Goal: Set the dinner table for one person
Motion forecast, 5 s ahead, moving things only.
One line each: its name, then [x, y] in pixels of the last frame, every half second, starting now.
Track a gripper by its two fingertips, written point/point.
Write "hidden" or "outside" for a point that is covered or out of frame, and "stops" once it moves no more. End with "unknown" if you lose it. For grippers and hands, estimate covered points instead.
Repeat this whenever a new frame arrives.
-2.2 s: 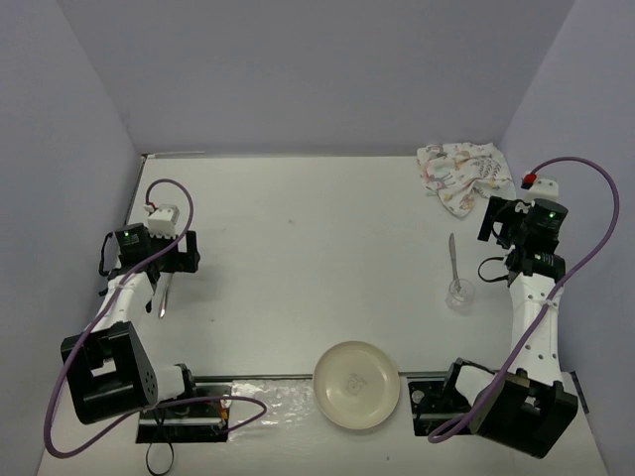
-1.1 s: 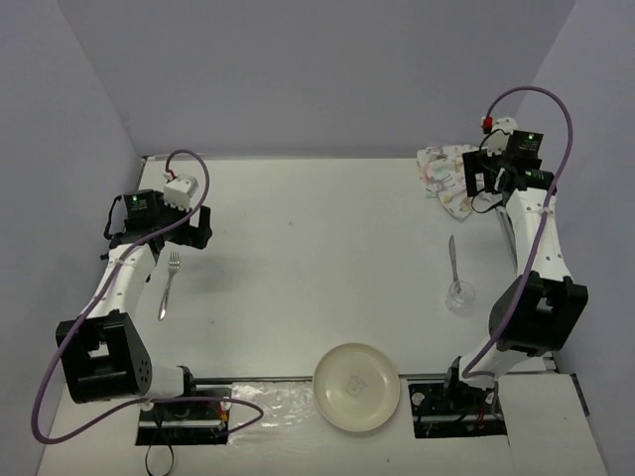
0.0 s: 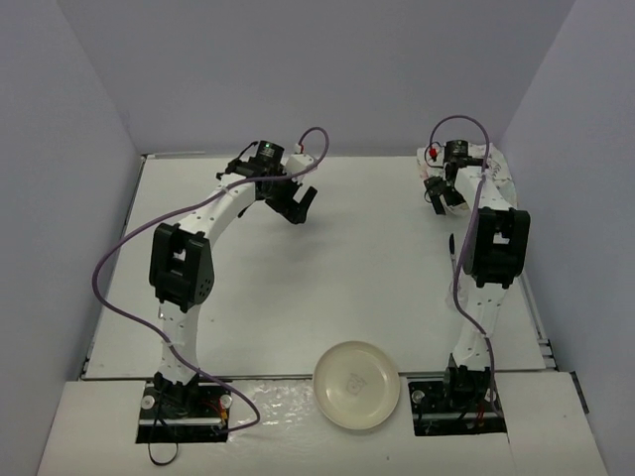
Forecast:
animal-print cloth placemat: [463, 176] [463, 176] [462, 176] [422, 193] [346, 260] [343, 315] [352, 308] [353, 300] [356, 293] [346, 281] [334, 266]
robot's left gripper: [284, 205]/[305, 222] [272, 211]/[294, 227] [273, 206]/[295, 222] [271, 205]/[293, 222] [237, 186]/[262, 203] [213, 204]/[236, 223] [267, 293]/[273, 322] [287, 332]/[284, 364] [302, 331]/[298, 360] [296, 301]/[300, 315] [281, 263]/[288, 282]
robot's right gripper: [444, 213]/[472, 202] [448, 213]/[459, 208] [459, 213]/[459, 213] [404, 123]/[404, 123] [415, 151]/[415, 151] [387, 222]/[387, 222] [395, 216]/[395, 216] [404, 216]/[404, 216] [403, 201]/[403, 201] [394, 206]/[394, 206] [388, 208]/[388, 208]

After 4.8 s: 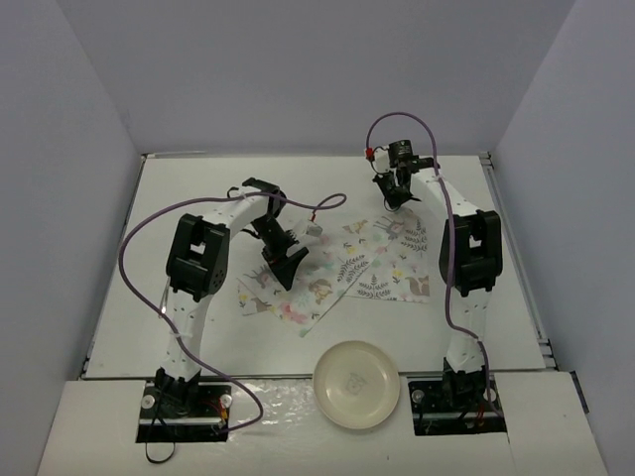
animal-print cloth placemat: [334, 268] [332, 264] [338, 263] [342, 263] [340, 262] [319, 256] [320, 250] [305, 262] [301, 279] [309, 234] [301, 222]
robot's left gripper: [283, 278]/[290, 291] [288, 268]/[291, 297] [278, 299]/[283, 330] [297, 310]/[298, 319] [299, 312]/[299, 312] [267, 232]/[267, 232] [254, 216]/[254, 216] [206, 205]/[206, 205] [192, 260]/[192, 260] [201, 238]/[201, 238] [167, 177]/[167, 177]
robot's right gripper: [390, 207]/[390, 207] [386, 208]/[386, 208] [392, 209]/[392, 209] [396, 210]/[396, 210] [396, 212]/[396, 212] [402, 194]/[402, 194] [415, 190]/[415, 190] [445, 193]/[445, 193] [442, 235]/[442, 235] [447, 195]/[447, 195] [482, 146]/[482, 146]

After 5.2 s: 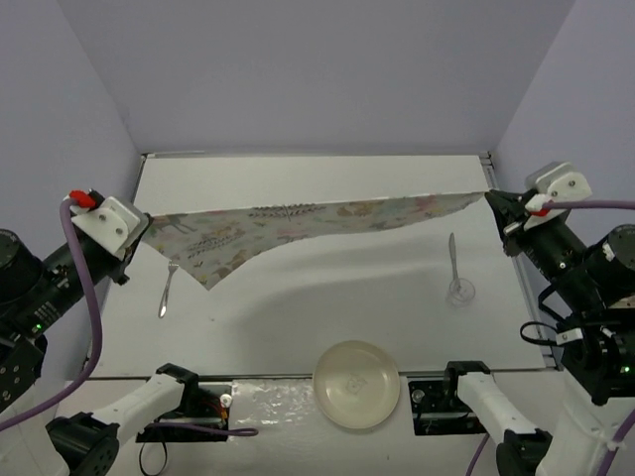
animal-print cloth placemat: [293, 226] [313, 270] [324, 275] [325, 249] stops
robot's left gripper: [164, 214]/[164, 214] [194, 258]/[194, 258] [224, 234]/[224, 234] [222, 161]/[247, 177] [200, 129]/[227, 141] [231, 241]/[231, 241] [240, 254]/[240, 254] [245, 260]/[245, 260] [237, 274]/[242, 277] [223, 274]/[229, 278] [219, 269]/[226, 274]
robot's right gripper: [485, 189]/[485, 189] [456, 242]/[456, 242] [447, 214]/[447, 214] [397, 184]/[422, 173] [414, 158]/[436, 149] [403, 227]/[403, 227] [390, 254]/[390, 254] [393, 258]/[393, 258] [386, 312]/[391, 301] [379, 351]/[381, 339] [376, 367]/[376, 358]

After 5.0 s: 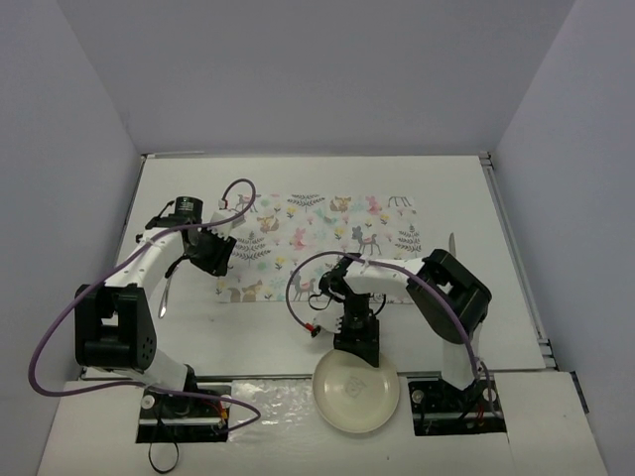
beige plate: [355, 389] [349, 297] [329, 229] [318, 246] [317, 244] [319, 241] stops
robot's left gripper: [219, 269]/[226, 274] [215, 269]/[222, 274] [217, 270]/[224, 275] [220, 271]/[226, 275] [220, 270]/[227, 274] [220, 269]/[226, 273] [214, 264]/[227, 272] [182, 237]/[202, 244] [166, 266]/[186, 271] [164, 282]/[184, 289] [169, 277]/[188, 285]
robot's right gripper: [376, 367]/[376, 358] [356, 314]/[356, 314] [360, 204]/[360, 204] [344, 231]/[344, 230] [343, 236]/[343, 235] [347, 230]/[347, 230] [347, 229]/[364, 216] [383, 196]/[410, 178] [431, 250]/[459, 242] [440, 252]/[465, 246] [457, 284]/[482, 267]

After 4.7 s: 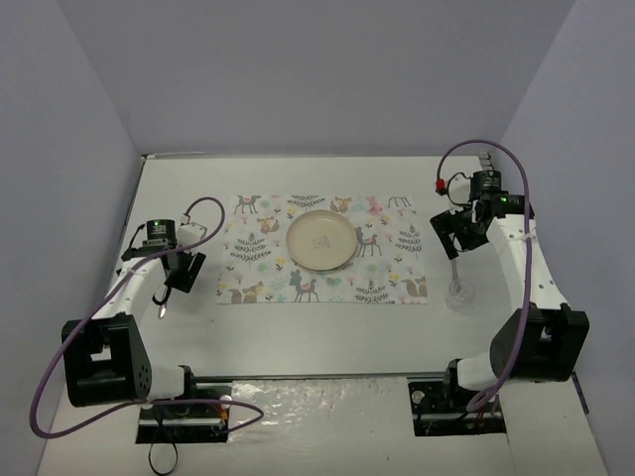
clear cup: [460, 295] [460, 295] [458, 293] [459, 247] [435, 201] [400, 196] [388, 199] [391, 206] stops
robot's left gripper: [167, 277]/[186, 285] [168, 280]/[187, 288] [168, 282]/[187, 290] [168, 281]/[187, 289] [169, 280]/[188, 287] [169, 279]/[188, 286] [169, 278]/[188, 285] [169, 277]/[188, 284] [168, 276]/[187, 283] [164, 272]/[183, 279] [163, 282]/[173, 286]
robot's right gripper: [449, 256]/[474, 243] [456, 296]/[479, 280] [461, 290]/[475, 283] [459, 269]/[459, 269] [458, 162]/[459, 162] [385, 194]/[385, 194] [400, 197]/[400, 197] [399, 206]/[399, 206] [393, 206]/[414, 196] [450, 184]/[488, 175] [442, 233]/[477, 226]

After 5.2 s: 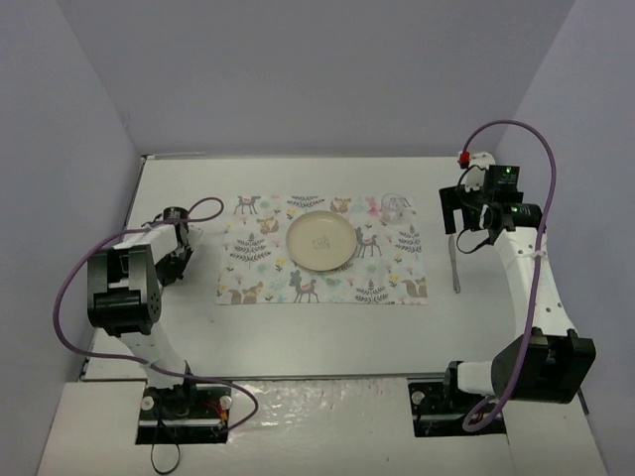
metal fork: [172, 278] [203, 239] [245, 221] [266, 241] [269, 243] [266, 246] stops
metal table knife: [454, 263] [454, 263] [454, 263] [454, 263] [454, 263] [454, 263] [454, 263] [444, 250] [420, 224] [392, 201] [342, 206]
robot's left gripper: [168, 283]/[168, 283] [200, 222]/[200, 222] [240, 236]/[240, 236] [275, 242]/[275, 242] [274, 245]/[274, 245] [265, 246]/[268, 246] [239, 242]/[262, 239] [203, 235]/[226, 227] [192, 241]/[215, 233] [182, 241]/[206, 235] [169, 240]/[193, 234]
robot's right gripper: [448, 223]/[485, 215] [448, 227]/[485, 221] [449, 225]/[485, 219] [446, 234]/[482, 228] [447, 236]/[483, 231] [448, 239]/[483, 234] [442, 267]/[474, 260] [443, 276]/[463, 272] [449, 271]/[449, 271] [413, 217]/[413, 217] [387, 248]/[388, 248]

